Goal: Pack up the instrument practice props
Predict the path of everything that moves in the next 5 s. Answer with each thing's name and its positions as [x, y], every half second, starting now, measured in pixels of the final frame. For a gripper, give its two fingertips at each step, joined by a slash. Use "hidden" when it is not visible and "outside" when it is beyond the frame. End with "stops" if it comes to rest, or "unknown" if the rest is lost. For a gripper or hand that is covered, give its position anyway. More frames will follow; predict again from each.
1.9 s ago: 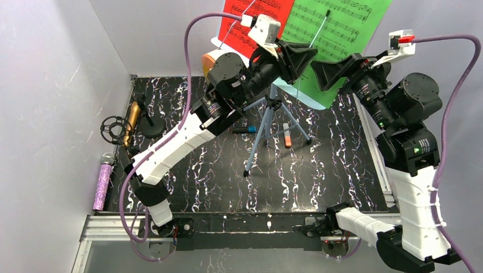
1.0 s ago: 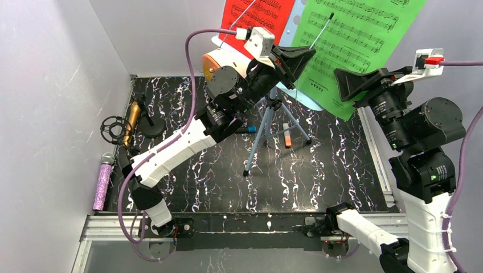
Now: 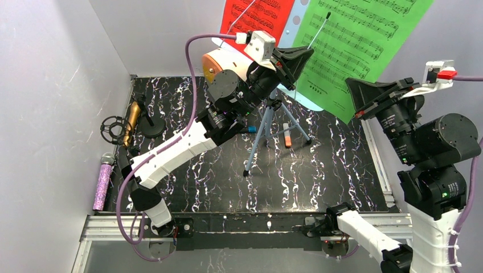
green sheet music: [359, 41] [361, 67] [363, 93] [337, 124] [315, 146] [312, 153] [310, 152] [306, 149] [297, 152] [292, 154] [290, 157]
robot's left gripper: [310, 46]/[311, 47] [308, 45]/[309, 45] [295, 50]/[309, 58] [252, 80]/[274, 94] [245, 119]/[263, 136] [219, 125]/[242, 138] [189, 125]/[215, 133] [197, 127]/[220, 138] [242, 143]/[254, 167] [269, 153]/[276, 180] [282, 157]/[288, 174]
robot's right gripper: [348, 76]/[348, 76] [378, 90]/[378, 90] [368, 118]/[368, 118] [330, 137]/[330, 137] [319, 142]/[319, 142] [317, 146]/[317, 146] [325, 136]/[325, 136] [318, 140]/[318, 140] [307, 143]/[307, 143] [303, 144]/[303, 144] [302, 147]/[302, 147]

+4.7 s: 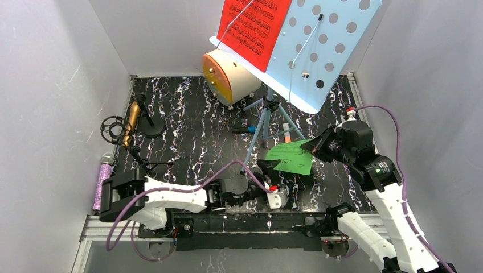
green sheet music: [290, 156] [289, 157] [288, 157] [287, 156] [284, 156] [236, 149] [203, 138] [196, 125] [192, 118] [194, 128] [195, 130]
robot's left gripper: [280, 160]/[286, 183] [284, 156]/[290, 170] [288, 160]/[289, 164] [283, 157]/[284, 158] [268, 147]/[268, 148] [225, 136]/[225, 137] [199, 120]/[199, 121] [188, 88]/[189, 89] [188, 128]/[189, 129] [195, 146]/[195, 147] [195, 145]/[195, 146]
robot's right gripper: [302, 146]/[302, 146] [302, 147]/[302, 147] [302, 147]/[302, 147] [299, 145]/[307, 150] [298, 136]/[316, 143] [299, 135]/[318, 142] [296, 137]/[316, 142] [297, 139]/[316, 143] [297, 142]/[317, 146] [297, 143]/[317, 147] [296, 145]/[315, 149]

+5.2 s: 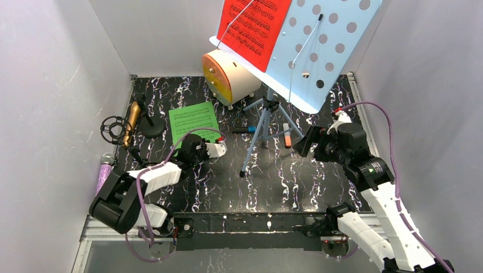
robot's left gripper: [197, 144]/[197, 145] [193, 136]/[199, 149] [192, 125]/[205, 142] [202, 119]/[222, 131] [229, 128]/[246, 134] [247, 144]/[262, 152] [264, 156]/[278, 169] [286, 160]/[299, 174] [279, 156]/[293, 171] [244, 129]/[261, 139] [244, 110]/[260, 120]
robot's right gripper: [294, 145]/[314, 149] [290, 147]/[308, 149] [287, 143]/[305, 144] [285, 141]/[302, 142] [278, 141]/[292, 147] [277, 130]/[291, 138] [280, 119]/[295, 126] [282, 114]/[297, 119] [283, 111]/[299, 116] [289, 122]/[306, 127] [281, 136]/[296, 137]

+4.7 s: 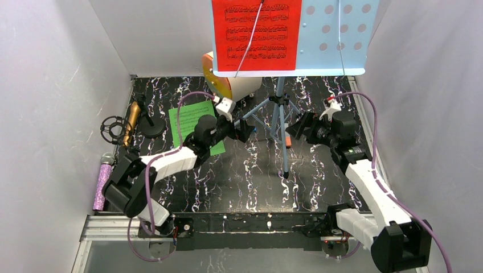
red sheet music: [256, 29] [260, 30] [263, 31] [271, 37] [272, 41] [272, 43] [272, 43] [281, 39] [297, 31] [287, 29] [270, 31]
light blue tripod music stand: [289, 62] [291, 62] [292, 62] [290, 63] [287, 64] [285, 65] [285, 65] [293, 63] [308, 60] [304, 60] [293, 61]
robot's left gripper: [237, 117]/[255, 126] [253, 109]/[266, 122] [259, 114]/[269, 126] [263, 122]/[273, 135] [265, 127]/[275, 141] [244, 125]/[261, 134] [232, 123]/[252, 130] [218, 126]/[240, 132] [213, 118]/[236, 123] [210, 113]/[234, 118] [208, 108]/[232, 112]
robot's right gripper: [287, 128]/[303, 131] [273, 142]/[289, 143] [280, 139]/[297, 142] [284, 131]/[301, 134] [286, 125]/[305, 127] [292, 117]/[311, 120] [284, 119]/[301, 117] [283, 116]/[293, 112] [289, 115]/[292, 115] stops

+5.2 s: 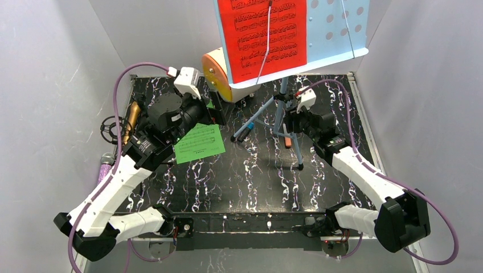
red sheet music: [262, 32] [262, 32] [262, 32] [262, 32] [262, 32] [262, 32] [257, 32] [251, 32] [247, 33] stops
robot's left gripper: [210, 99]/[234, 103] [206, 79]/[231, 81] [216, 65]/[241, 66] [221, 57]/[246, 58] [225, 51]/[251, 52] [225, 45]/[251, 47] [225, 45]/[248, 47] [211, 51]/[233, 52] [213, 51]/[236, 55] [225, 50]/[229, 51] [227, 49]/[231, 50]
robot's right gripper: [283, 118]/[296, 113] [283, 115]/[302, 109] [287, 103]/[304, 91] [272, 72]/[284, 63] [261, 51]/[271, 45] [258, 44]/[263, 42] [260, 43]/[260, 43] stops

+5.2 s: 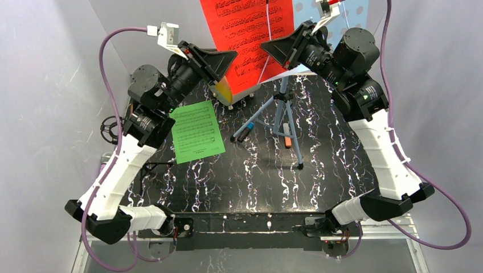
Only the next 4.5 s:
red sheet music: [249, 36] [230, 39] [204, 42] [174, 59] [169, 89] [189, 118] [197, 113] [203, 110] [204, 119] [200, 128]
robot's left gripper: [231, 49]/[235, 50] [234, 47]/[234, 47] [198, 57]/[199, 57] [167, 86]/[168, 86] [171, 103]/[172, 102] [191, 115]/[192, 114] [194, 102]/[195, 102] [206, 97]/[206, 96] [194, 131]/[195, 130] [186, 136]/[187, 136]
robot's right gripper: [263, 42]/[263, 42] [263, 42]/[263, 42] [264, 41]/[264, 41] [262, 41]/[269, 39] [263, 53]/[279, 47] [279, 100]/[293, 84] [284, 127]/[301, 111] [288, 133]/[306, 118] [286, 138]/[303, 125] [286, 140]/[304, 126]

